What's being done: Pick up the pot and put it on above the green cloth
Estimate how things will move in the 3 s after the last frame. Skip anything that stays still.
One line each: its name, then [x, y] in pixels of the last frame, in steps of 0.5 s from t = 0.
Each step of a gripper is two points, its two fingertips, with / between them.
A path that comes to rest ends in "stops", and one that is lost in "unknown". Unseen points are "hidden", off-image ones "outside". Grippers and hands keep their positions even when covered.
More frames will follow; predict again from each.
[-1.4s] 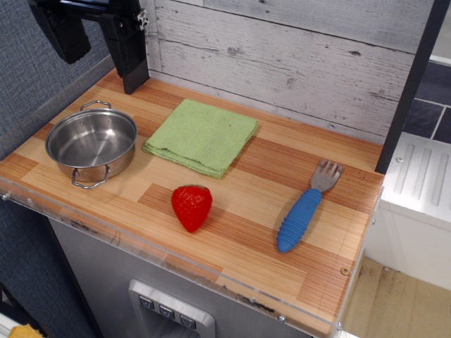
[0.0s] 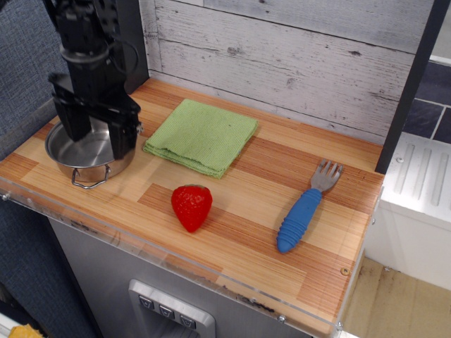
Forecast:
small steel pot: [92, 144] [88, 146] [84, 148] [107, 126] [156, 104] [195, 115] [200, 127]
black robot gripper: [80, 137]/[123, 155] [92, 145]/[121, 159] [104, 154]/[120, 164] [133, 137]/[143, 144] [182, 118]/[192, 124] [217, 126]/[229, 132] [214, 130]/[231, 138]

